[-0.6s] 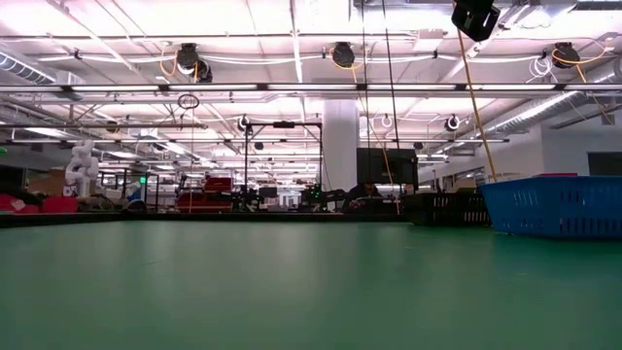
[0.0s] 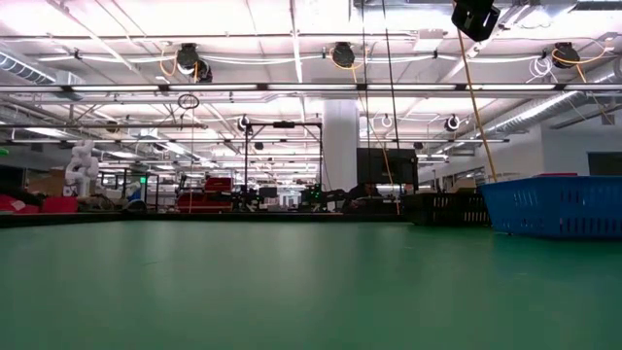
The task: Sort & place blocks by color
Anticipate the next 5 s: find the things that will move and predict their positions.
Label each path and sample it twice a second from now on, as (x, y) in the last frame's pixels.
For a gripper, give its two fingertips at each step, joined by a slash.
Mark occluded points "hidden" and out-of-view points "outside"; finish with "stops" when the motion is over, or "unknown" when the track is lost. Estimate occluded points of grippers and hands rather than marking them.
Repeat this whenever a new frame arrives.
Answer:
robot's left gripper: outside (89, 89)/(40, 72) (191, 123)/(177, 117) (176, 133)/(170, 125) (173, 140)/(171, 133) stops
robot's right gripper: outside outside outside outside outside outside outside outside/(404, 8) (451, 33)/(448, 54) (454, 33)/(455, 48) (449, 58)/(453, 73)

